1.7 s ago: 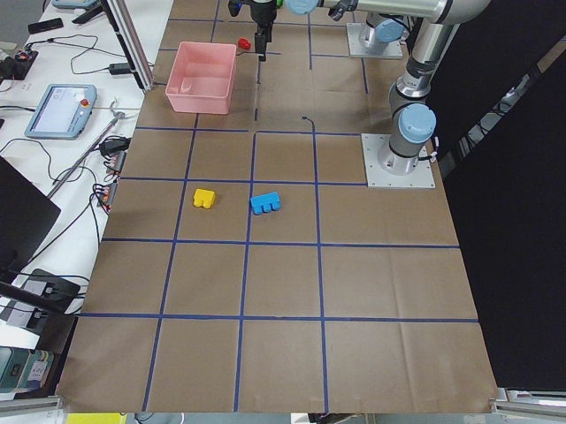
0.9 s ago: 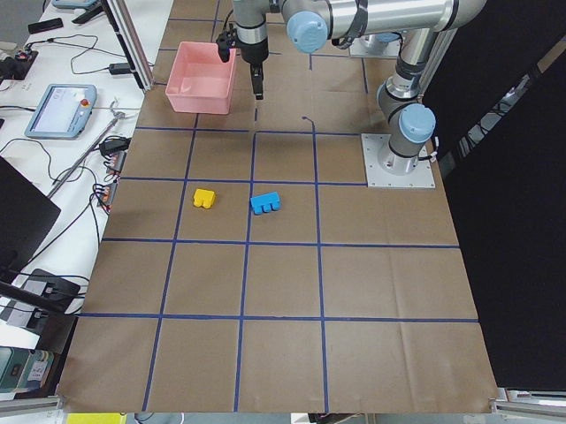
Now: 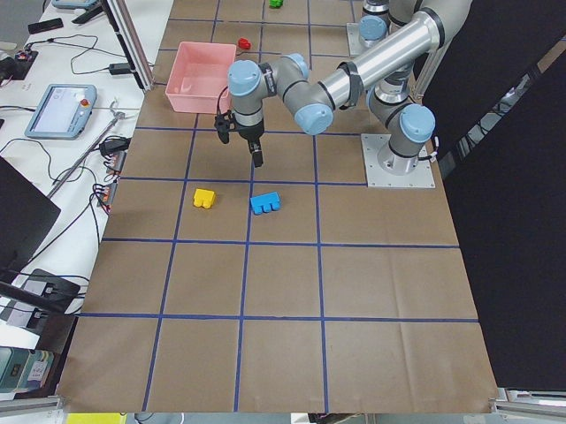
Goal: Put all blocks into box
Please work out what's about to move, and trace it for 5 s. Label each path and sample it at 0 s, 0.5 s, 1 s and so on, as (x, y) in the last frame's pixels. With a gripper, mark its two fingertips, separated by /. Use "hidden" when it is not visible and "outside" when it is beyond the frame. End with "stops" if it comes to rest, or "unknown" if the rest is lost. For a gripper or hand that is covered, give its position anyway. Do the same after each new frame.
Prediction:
blue block: (265, 203) (265, 203) (265, 203) (265, 203) (263, 200) (254, 184) (244, 169) (235, 150) (227, 108) (219, 67) (210, 72)
robot's left gripper: (257, 167)/(252, 145) (257, 188)/(253, 168) (263, 203)/(259, 183) (269, 210)/(265, 190) (273, 211)/(268, 193) (271, 207)/(268, 194) (254, 186)/(253, 172) (227, 134)/(232, 123) (219, 88)/(227, 80) (214, 76)/(224, 69) (208, 82)/(218, 75)
robot's right gripper: outside outside outside outside (284, 2)/outside (289, 3)/(275, 0) (288, 1)/outside outside outside outside outside

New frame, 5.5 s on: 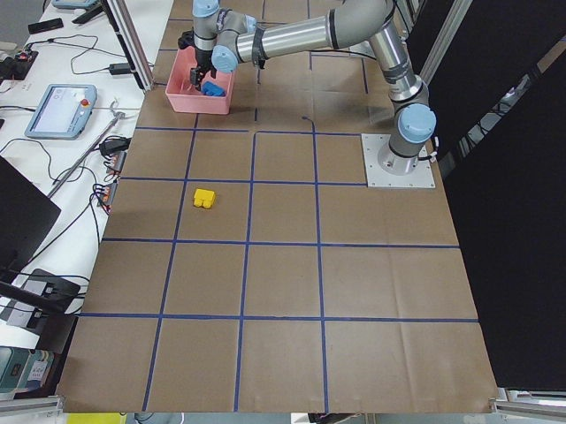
yellow block: (204, 198) (204, 198) (204, 198) (204, 198) (204, 198) (205, 195) (207, 191) (205, 191) (202, 187) (202, 147) (201, 107)
green block: hidden (211, 6) (213, 36) (214, 66) (215, 79) stops
robot's left gripper: (199, 91)/(213, 79) (198, 128)/(208, 111) (205, 172)/(212, 153) (202, 198)/(211, 178) (195, 208)/(205, 189) (196, 209)/(207, 190) (199, 203)/(209, 185) (201, 201)/(207, 189) (194, 174)/(198, 167) (187, 125)/(191, 119) (193, 89)/(196, 83)
robot's right gripper: outside (217, 16)/(217, 13) (213, 53)/(214, 49) (211, 60)/(213, 52) (212, 41)/(215, 30) (221, 20)/(224, 10) (232, 22)/(238, 11) (239, 36)/(248, 25) (241, 46)/(250, 35) (245, 49)/(252, 41) (244, 45)/(247, 41)

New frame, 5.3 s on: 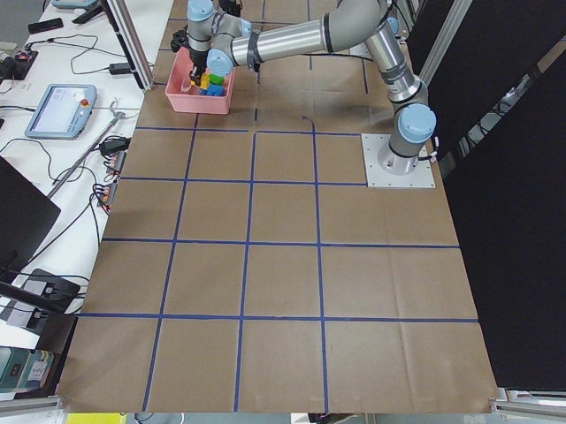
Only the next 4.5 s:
yellow block: (201, 80) (201, 88) (201, 93) stops
robot's left gripper: (199, 85)/(203, 79) (203, 81)/(211, 66) (224, 71)/(231, 55) (244, 61)/(248, 43) (251, 58)/(254, 40) (257, 57)/(261, 39) (262, 58)/(264, 40) stops
robot's right gripper: (235, 34)/(238, 30) (221, 16)/(225, 12) (213, 25)/(216, 21) (212, 56)/(214, 52) (209, 63)/(213, 54) (216, 40)/(220, 29) (238, 9)/outside outside outside outside

